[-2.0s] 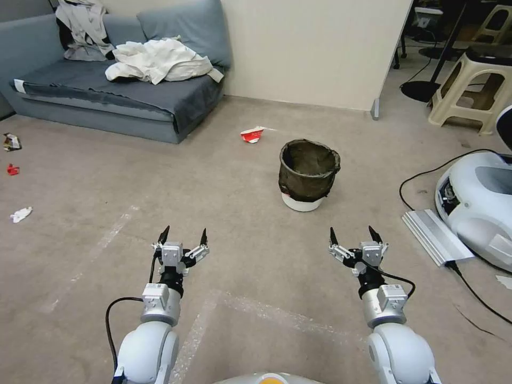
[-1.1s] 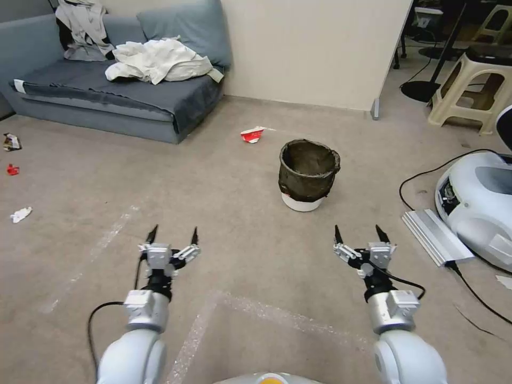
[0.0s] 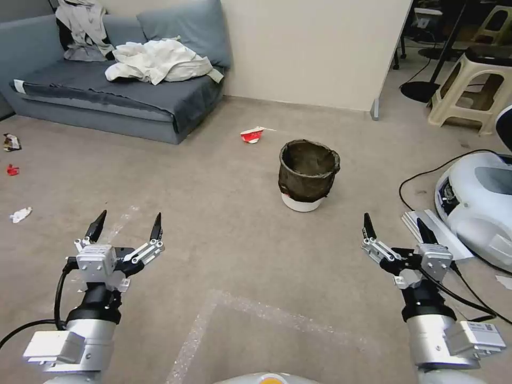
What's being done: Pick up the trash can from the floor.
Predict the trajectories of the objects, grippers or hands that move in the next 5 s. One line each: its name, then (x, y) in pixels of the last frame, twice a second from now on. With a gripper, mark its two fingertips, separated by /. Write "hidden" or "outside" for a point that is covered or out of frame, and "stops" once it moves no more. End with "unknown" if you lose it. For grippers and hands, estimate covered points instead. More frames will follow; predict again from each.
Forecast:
white trash can with black liner: (308, 174) (292, 173) (277, 172) (266, 172) (262, 176) (262, 186) (262, 195) (263, 207) (264, 221) (263, 232) (264, 237)
robot's left gripper: (107, 212)/(162, 213) (106, 213)/(161, 215) (107, 213)/(162, 215) (107, 212)/(162, 214) (106, 212)/(161, 213) (105, 211)/(161, 213) (105, 211)/(160, 212) (105, 211)/(161, 212) (106, 212)/(161, 213) (105, 211)/(160, 212) (126, 208)/(174, 212)

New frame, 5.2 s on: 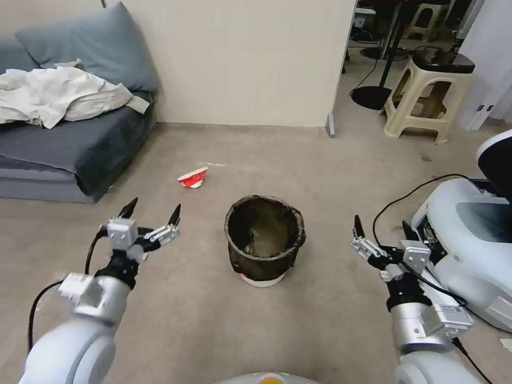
white trash can with black liner: (264, 239) (264, 239) (264, 239) (264, 239) (264, 239) (264, 239) (264, 239) (264, 240) (266, 241) (265, 239) (254, 228)
robot's left gripper: (138, 199)/(182, 205) (166, 196)/(202, 202) (201, 195)/(233, 203) (207, 208)/(238, 217) (221, 218)/(251, 225) (217, 222)/(246, 225) (214, 227)/(242, 230) (220, 230)/(240, 233) (230, 232)/(233, 233) (233, 224)/(234, 224) (231, 201)/(231, 201)
robot's right gripper: (404, 219)/(357, 213) (398, 224)/(354, 219) (398, 226)/(355, 220) (395, 227)/(352, 221) (398, 227)/(355, 221) (399, 229)/(356, 223) (395, 231)/(353, 224) stops

